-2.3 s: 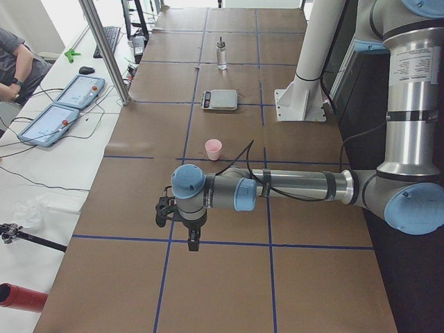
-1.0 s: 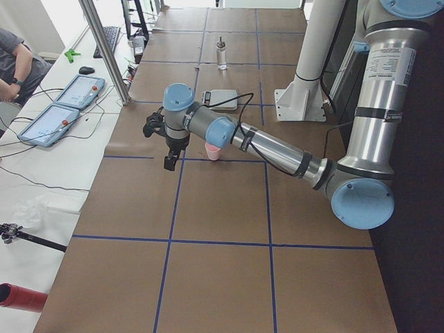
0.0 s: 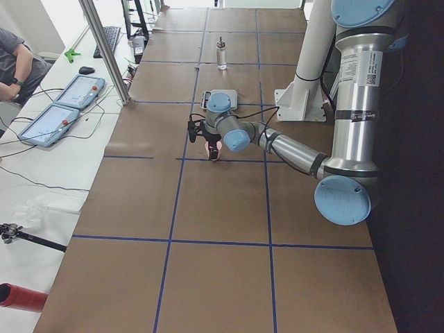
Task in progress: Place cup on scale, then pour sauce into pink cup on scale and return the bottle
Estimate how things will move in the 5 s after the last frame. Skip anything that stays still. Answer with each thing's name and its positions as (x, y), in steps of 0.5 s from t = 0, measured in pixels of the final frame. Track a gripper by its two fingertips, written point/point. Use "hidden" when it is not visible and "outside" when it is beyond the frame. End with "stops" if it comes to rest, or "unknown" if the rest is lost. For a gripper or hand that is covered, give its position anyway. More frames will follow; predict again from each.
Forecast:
pink cup: (214, 149) (214, 149) (214, 149) (214, 145) (215, 141) (216, 134) (219, 107) (221, 87) (222, 89) stops
left gripper: (213, 160)/(214, 153) (215, 161)/(215, 154) (217, 161)/(216, 154) (218, 155)/(217, 149) (219, 148)/(217, 142) (220, 138)/(218, 133) (223, 111)/(222, 106) (226, 89)/(225, 85) (226, 91)/(229, 86) (229, 88)/(231, 83) (231, 85)/(234, 80)

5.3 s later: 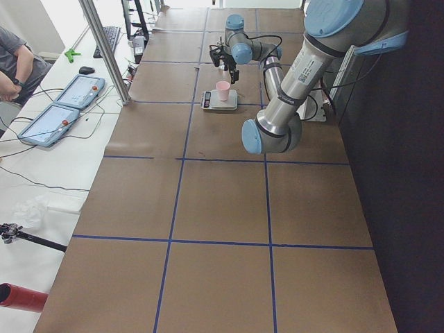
left gripper: (233, 83)/(236, 78) (222, 91)/(224, 86) (211, 98)/(213, 93) (203, 111)/(205, 106) (195, 126)/(197, 121) (185, 157)/(183, 152) (177, 180)/(173, 175) (172, 196)/(167, 191) (168, 206)/(162, 201) (167, 205)/(161, 200) (166, 204)/(160, 198)
right gripper: outside outside (230, 12)/(230, 10) (232, 22)/(233, 19) (236, 34)/(236, 30) (234, 43)/(235, 37) (232, 50)/(233, 43) (230, 56)/(230, 48) (228, 60)/(228, 51) (225, 60)/(224, 50) (222, 60)/(221, 50)

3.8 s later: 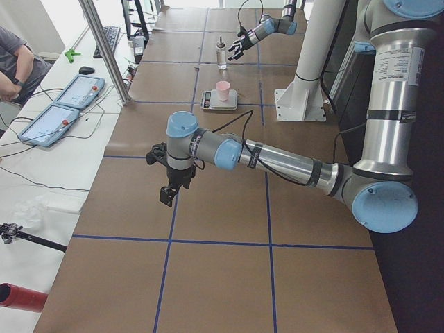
clear glass sauce bottle: (221, 55) (221, 55) (221, 55) (221, 55) (220, 52) (216, 46) (212, 42) (210, 39) (208, 37) (210, 43) (213, 54)
left gripper: (169, 206)/(163, 201) (167, 205)/(162, 200) (166, 204)/(160, 199) (165, 203)/(159, 197) (164, 201)/(158, 196) (164, 200)/(158, 194) (166, 203)/(160, 198) (171, 218)/(165, 213) (177, 233)/(171, 228) (179, 243)/(173, 238) (178, 247)/(172, 242)
right gripper: (230, 60)/(229, 51) (227, 60)/(226, 50) (223, 60)/(222, 50) (221, 60)/(220, 51) (218, 57)/(217, 49) (214, 52)/(213, 44) (211, 47)/(210, 39) (210, 46)/(209, 37) (209, 44)/(207, 34) (212, 50)/(208, 40) (216, 60)/(211, 50)

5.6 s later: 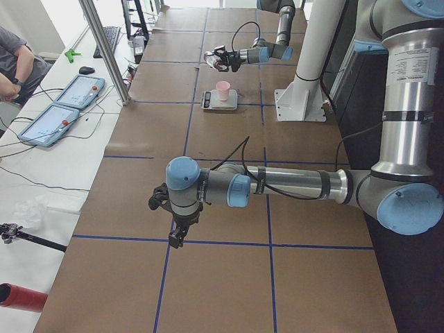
clear glass sauce bottle: (213, 60) (213, 60) (214, 60) (214, 60) (214, 60) (214, 60) (214, 59) (214, 57) (214, 54) (214, 52) (215, 49)
left gripper: (176, 248)/(171, 243) (175, 248)/(169, 244) (173, 248)/(168, 244) (172, 247)/(166, 243) (170, 245)/(164, 241) (167, 243)/(162, 239) (165, 241)/(160, 236) (163, 238)/(157, 233) (161, 236)/(155, 231) (159, 233)/(153, 229) (158, 230)/(152, 226)
right gripper: (216, 66)/(211, 56) (216, 64)/(209, 54) (215, 62)/(208, 53) (215, 61)/(208, 52) (215, 61)/(208, 52) (216, 62)/(208, 52) (216, 62)/(209, 52) (217, 63)/(210, 53) (217, 61)/(211, 51) (216, 58)/(212, 48) (215, 55)/(213, 45)

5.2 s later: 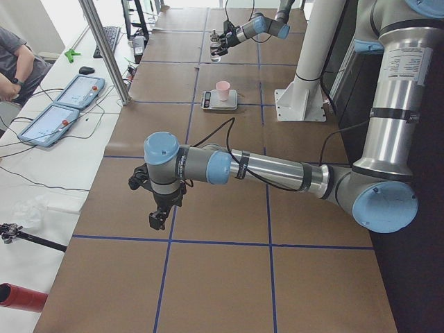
left gripper: (157, 230)/(151, 225) (156, 228)/(149, 224) (154, 227)/(148, 222) (153, 225)/(146, 221) (153, 225)/(146, 221) (152, 225)/(145, 221) stops
right gripper: (214, 53)/(213, 44) (212, 53)/(212, 44) (210, 52)/(210, 44) (210, 52)/(210, 44) (213, 54)/(213, 47) (214, 55)/(215, 48) (215, 56)/(216, 49) (217, 57)/(218, 49) (221, 57)/(222, 49) (229, 54)/(230, 48) (239, 48)/(241, 45)

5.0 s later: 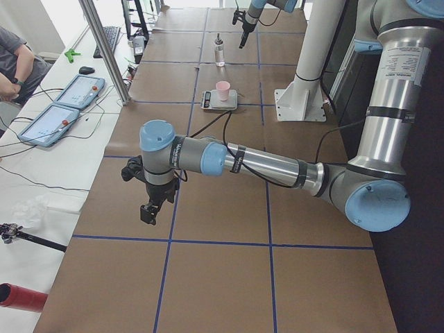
left gripper: (149, 224)/(143, 220) (149, 224)/(143, 220) (149, 223)/(142, 219) (150, 224)/(144, 220) (152, 227)/(146, 222) (159, 233)/(153, 229) (166, 239)/(160, 236) (172, 246)/(167, 242) (180, 250)/(174, 247) (187, 254)/(182, 251) (193, 257)/(188, 254)
right gripper: (240, 48)/(241, 44) (231, 30)/(232, 27) (222, 13)/(222, 11) outside outside outside outside outside outside outside outside

